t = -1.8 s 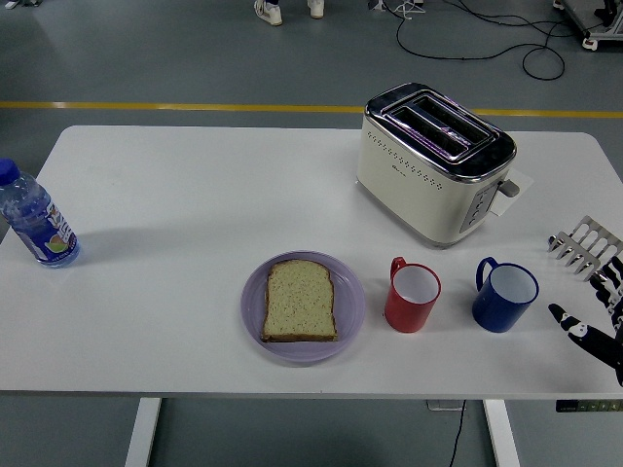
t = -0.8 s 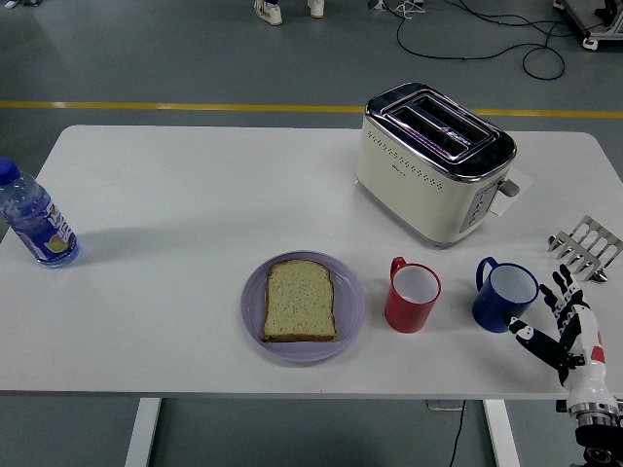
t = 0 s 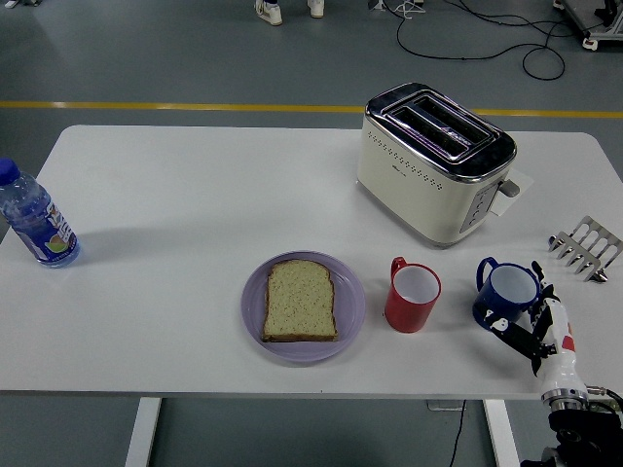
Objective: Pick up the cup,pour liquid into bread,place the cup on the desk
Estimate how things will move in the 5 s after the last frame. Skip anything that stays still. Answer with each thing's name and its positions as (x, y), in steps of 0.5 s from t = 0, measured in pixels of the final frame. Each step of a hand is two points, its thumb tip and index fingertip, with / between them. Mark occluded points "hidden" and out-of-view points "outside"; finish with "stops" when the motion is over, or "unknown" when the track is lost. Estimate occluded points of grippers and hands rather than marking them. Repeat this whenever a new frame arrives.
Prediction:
blue mug: (505, 296) (505, 296) (505, 296) (506, 295) (507, 294) (510, 291) (529, 264) (541, 232) (488, 194) (417, 211) (403, 203)
five-fingered robot hand: (480, 308)/(534, 264) (473, 305)/(529, 265) (475, 299)/(532, 263) (478, 297)/(536, 263) (480, 292)/(531, 268) (486, 285)/(531, 273) (504, 260)/(552, 245) (514, 231)/(567, 211) (456, 203)/(506, 162) (393, 240)/(419, 182) (388, 235)/(392, 172)

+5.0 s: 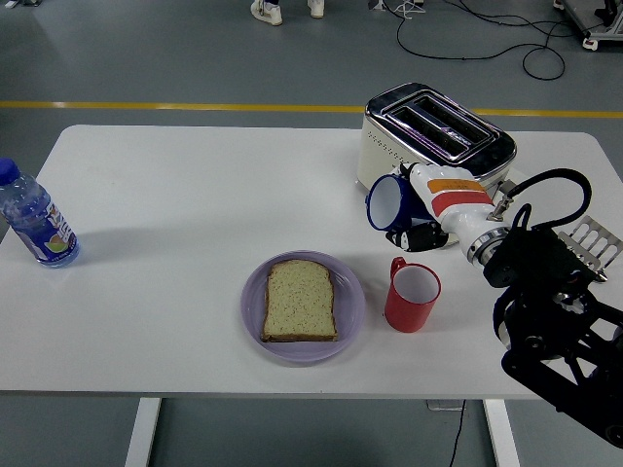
blue mug: (403, 203) (356, 225) (345, 237) (334, 236) (349, 210) (421, 170) (507, 158) (546, 195) (527, 238) (516, 266) (504, 278)
five-fingered robot hand: (388, 235)/(392, 172) (355, 253)/(340, 196) (348, 263)/(322, 216) (340, 262)/(310, 218) (345, 238)/(330, 183) (397, 193)/(424, 137) (471, 170)/(532, 128) (511, 202)/(572, 176) (496, 241)/(552, 221) (488, 268)/(539, 249) (477, 281)/(526, 260)

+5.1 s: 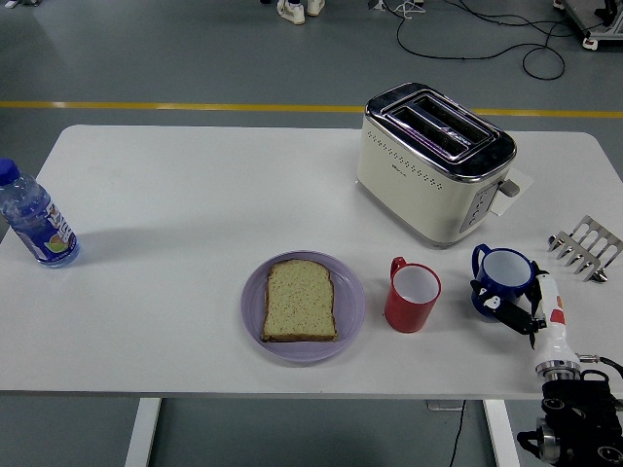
five-fingered robot hand: (474, 283)/(524, 262) (472, 287)/(522, 264) (477, 291)/(519, 251) (476, 294)/(526, 248) (475, 294)/(524, 247) (472, 296)/(519, 247) (477, 288)/(524, 233) (501, 244)/(559, 187) (577, 221)/(595, 167) (609, 200)/(599, 189) (618, 208)/(610, 196)

